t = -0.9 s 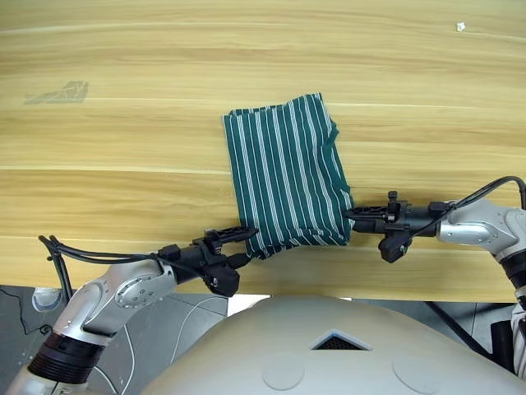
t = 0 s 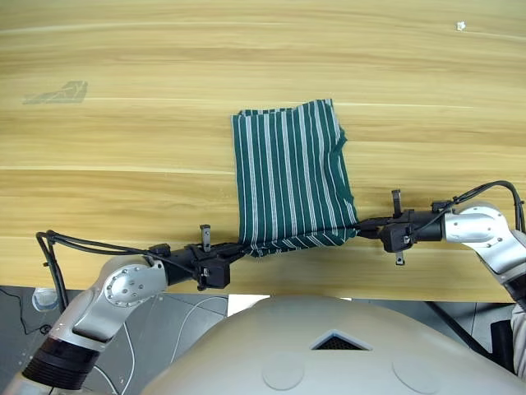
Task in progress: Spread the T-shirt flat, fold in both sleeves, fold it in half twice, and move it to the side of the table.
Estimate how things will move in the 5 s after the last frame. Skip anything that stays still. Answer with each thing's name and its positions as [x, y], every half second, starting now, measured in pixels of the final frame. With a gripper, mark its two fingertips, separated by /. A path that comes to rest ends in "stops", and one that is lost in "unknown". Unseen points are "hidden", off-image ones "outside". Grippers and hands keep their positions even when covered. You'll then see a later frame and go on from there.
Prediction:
green striped T-shirt: [293, 177] [292, 196] [290, 199] [288, 177] [296, 149] [296, 149] [296, 134] [390, 145] [428, 152] [428, 157] [428, 162]
left gripper: [251, 245]/[250, 249] [241, 247]/[241, 250] [235, 224]/[235, 227] [232, 164]/[232, 166] [190, 100]/[206, 118] [152, 40]/[196, 60] [154, 48]/[197, 58] [161, 72]/[203, 80] [170, 78]/[212, 85] [180, 73]/[223, 80] [190, 67]/[233, 76]
right gripper: [352, 225]/[353, 230] [361, 233]/[361, 238] [360, 213]/[360, 218] [342, 153]/[342, 159] [355, 80]/[347, 91] [296, 97]/[291, 113] [275, 105]/[270, 113] [402, 130]/[398, 131] [444, 121]/[437, 120] [427, 89]/[416, 89] [411, 58]/[396, 58]

